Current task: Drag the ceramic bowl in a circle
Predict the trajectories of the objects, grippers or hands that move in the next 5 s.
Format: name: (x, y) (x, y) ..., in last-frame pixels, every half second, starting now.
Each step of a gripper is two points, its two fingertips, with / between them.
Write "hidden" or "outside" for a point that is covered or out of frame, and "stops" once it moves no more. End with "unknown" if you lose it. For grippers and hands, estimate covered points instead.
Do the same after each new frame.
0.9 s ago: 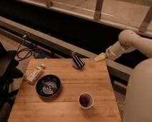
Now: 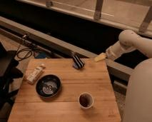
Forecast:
robot's right gripper: (95, 62)/(107, 62) (95, 62)/(107, 62) (95, 62)/(107, 62) (94, 63)/(107, 62) (93, 63)/(106, 63) (92, 64)/(105, 63) (91, 64)/(104, 62) (85, 64)/(97, 61) (68, 68)/(80, 64) (58, 74)/(71, 70) (53, 77)/(66, 72)

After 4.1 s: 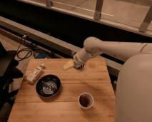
black ceramic bowl: (48, 86) (49, 87) (49, 88) (49, 88) (49, 89) (49, 90) (49, 91) (50, 91) (50, 92) (50, 93) (50, 93)
robot's right gripper: (66, 69)/(78, 65) (57, 75)/(70, 70) (52, 78)/(65, 72) (53, 81)/(66, 75) (53, 83)/(66, 77) (53, 86)/(66, 79) (53, 87)/(65, 80) (52, 88)/(65, 82) (54, 88)/(63, 84) (57, 88)/(60, 86) (60, 87)/(63, 86)

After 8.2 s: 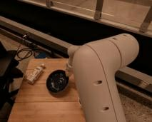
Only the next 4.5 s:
black ceramic bowl: (57, 82) (58, 83) (57, 83) (63, 81) (66, 81) (63, 82) (60, 83) (56, 85) stops
robot's right gripper: (65, 77)/(71, 76) (68, 77)/(69, 77) (67, 77)/(68, 77) (70, 77)/(71, 77) (80, 74)/(81, 74) (81, 71)/(82, 71) (68, 73)/(70, 73) (63, 79)/(66, 78) (65, 78)/(66, 78) (66, 79)/(67, 79)

